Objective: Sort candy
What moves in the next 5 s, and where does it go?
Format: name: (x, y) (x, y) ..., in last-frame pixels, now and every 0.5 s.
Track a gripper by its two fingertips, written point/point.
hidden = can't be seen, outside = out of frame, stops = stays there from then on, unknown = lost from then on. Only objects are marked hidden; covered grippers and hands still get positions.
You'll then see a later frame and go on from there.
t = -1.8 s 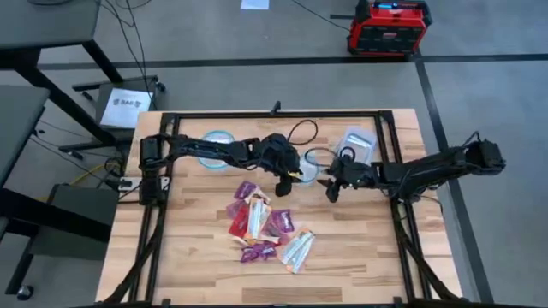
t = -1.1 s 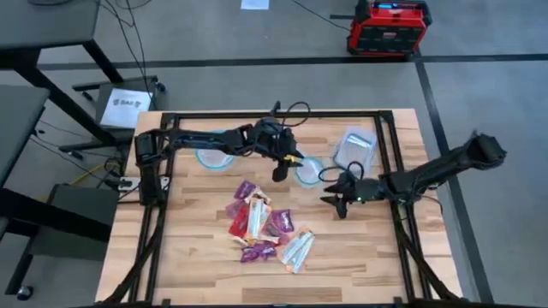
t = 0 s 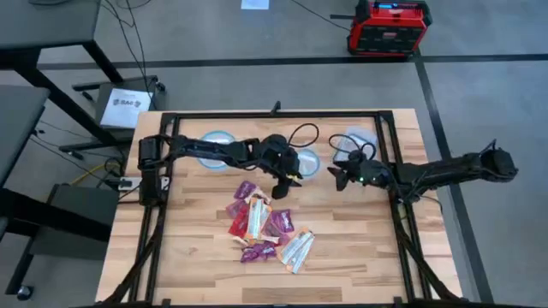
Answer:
small round blue-rimmed lid: (305, 163) (305, 163) (304, 163) (302, 166) (302, 169) (302, 171) (302, 173) (302, 174) stops
small clear round container: (305, 165) (305, 165) (304, 165) (302, 169) (302, 171) (302, 173) (302, 175) (302, 176) stops
left gripper: (301, 186)/(303, 178) (305, 162)/(307, 154) (302, 172)/(303, 164) (306, 176)/(307, 169) (308, 175)/(310, 168) (309, 176)/(311, 169) (310, 177)/(311, 170) (306, 177)/(308, 169) (299, 176)/(302, 168) (285, 179)/(287, 171) (276, 182)/(277, 174)
right gripper: (327, 169)/(333, 162) (322, 193)/(325, 185) (310, 193)/(313, 185) (312, 181)/(317, 172) (312, 192)/(314, 183) (310, 196)/(311, 187) (307, 200)/(307, 192) (309, 203)/(307, 194) (312, 205)/(310, 196) (311, 205)/(310, 195) (306, 203)/(305, 193)

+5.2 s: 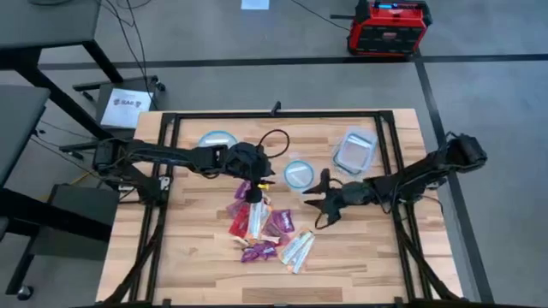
small round blue-rimmed lid: (298, 175) (298, 174) (298, 171) (299, 156) (304, 144) (306, 144) (308, 147) (307, 151) stops
small clear round container: (298, 177) (298, 178) (297, 182) (293, 192) stops
left gripper: (275, 183)/(276, 175) (275, 183)/(276, 175) (275, 183)/(276, 175) (275, 183)/(276, 175) (275, 183)/(276, 175) (275, 183)/(276, 175) (275, 183)/(276, 175) (275, 183)/(276, 175) (273, 182)/(274, 173) (265, 175)/(265, 167) (259, 175)/(258, 166)
right gripper: (304, 202)/(302, 192) (303, 195)/(302, 189) (303, 182)/(302, 178) (304, 152)/(303, 149) (305, 139)/(305, 135) (313, 134)/(312, 129) (315, 134)/(315, 128) (312, 132)/(318, 122) (307, 142)/(312, 129) (301, 157)/(303, 143) (298, 170)/(300, 157)

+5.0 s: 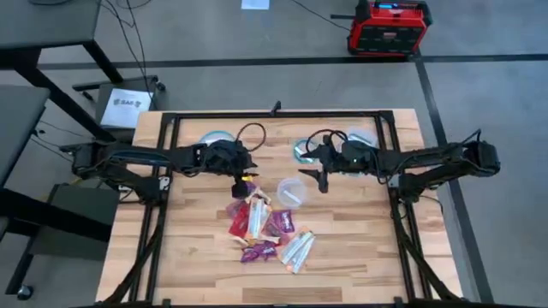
small clear round container: (292, 193) (292, 193) (292, 193) (292, 193) (292, 193) (300, 169) (307, 149) stops
large round container with blue-rimmed lid: (217, 151) (217, 151) (218, 151) (218, 151) (218, 151) (218, 151) (218, 151) (218, 150) (223, 152) (245, 166) (248, 172)
left gripper: (259, 175)/(258, 166) (248, 174)/(248, 165) (233, 162)/(232, 154) (229, 159)/(228, 153) (228, 160)/(228, 153) (228, 160)/(228, 153) (228, 160)/(228, 153) (227, 159)/(227, 153) (230, 160)/(230, 154) (245, 176)/(245, 169) (240, 181)/(241, 174)
right gripper: (298, 170)/(300, 157) (298, 169)/(300, 156) (297, 172)/(300, 158) (293, 180)/(295, 169) (294, 186)/(295, 180) (299, 166)/(300, 160) (306, 146)/(307, 141) (307, 145)/(308, 138) (308, 152)/(310, 141) (295, 183)/(295, 171) (280, 181)/(280, 170)

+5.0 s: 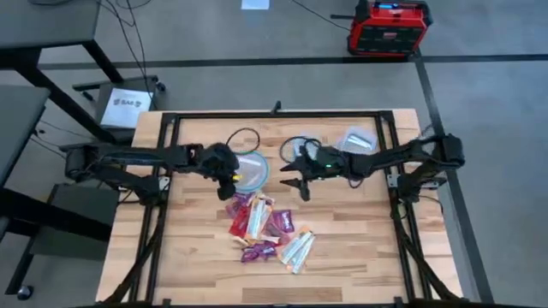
large round container with blue-rimmed lid: (248, 172) (252, 171) (256, 170) stops
left gripper: (240, 181)/(241, 174) (241, 173)/(242, 166) (243, 167)/(243, 160) (261, 175)/(261, 167) (264, 177)/(265, 169) (265, 178)/(265, 170) (264, 180)/(264, 172) (257, 181)/(257, 174) (244, 183)/(243, 175) stops
right gripper: (280, 181)/(280, 170) (273, 182)/(272, 170) (275, 181)/(274, 169) (277, 202)/(278, 190) (270, 196)/(271, 187) (267, 197)/(266, 188) (268, 197)/(267, 187) (272, 189)/(272, 178) (269, 172)/(271, 163) stops

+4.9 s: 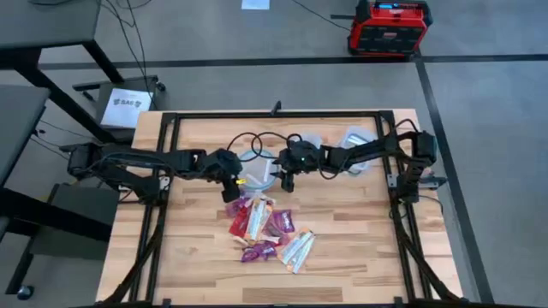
left gripper: (244, 183)/(243, 175) (245, 183)/(244, 175) (246, 183)/(245, 175) (246, 179)/(244, 170) (248, 179)/(246, 170) (245, 181)/(246, 172) (252, 179)/(253, 171) (255, 180)/(254, 172) (253, 175)/(252, 167) (254, 177)/(254, 169) (259, 180)/(259, 171)
right gripper: (270, 174)/(271, 163) (270, 175)/(271, 163) (269, 170)/(271, 157) (273, 171)/(274, 157) (273, 173)/(277, 160) (272, 185)/(274, 172) (278, 195)/(277, 182) (279, 188)/(279, 175) (277, 184)/(278, 171) (281, 201)/(281, 187) (279, 206)/(278, 193)

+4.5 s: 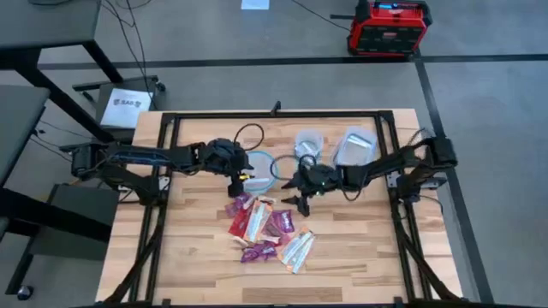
left gripper: (254, 177)/(254, 169) (259, 180)/(259, 171) (264, 182)/(264, 174) (262, 186)/(263, 178) (253, 192)/(254, 183) (244, 197)/(244, 189) (242, 198)/(243, 189) (242, 198)/(243, 189) (242, 198)/(243, 189) (243, 190)/(242, 181) (241, 184)/(241, 176)
right gripper: (281, 201)/(281, 187) (279, 206)/(278, 193) (276, 211)/(276, 199) (276, 208)/(275, 196) (277, 193)/(278, 181) (279, 179)/(281, 166) (276, 181)/(277, 168) (274, 180)/(277, 168) (275, 181)/(277, 169) (275, 181)/(277, 169) (274, 192)/(276, 179)

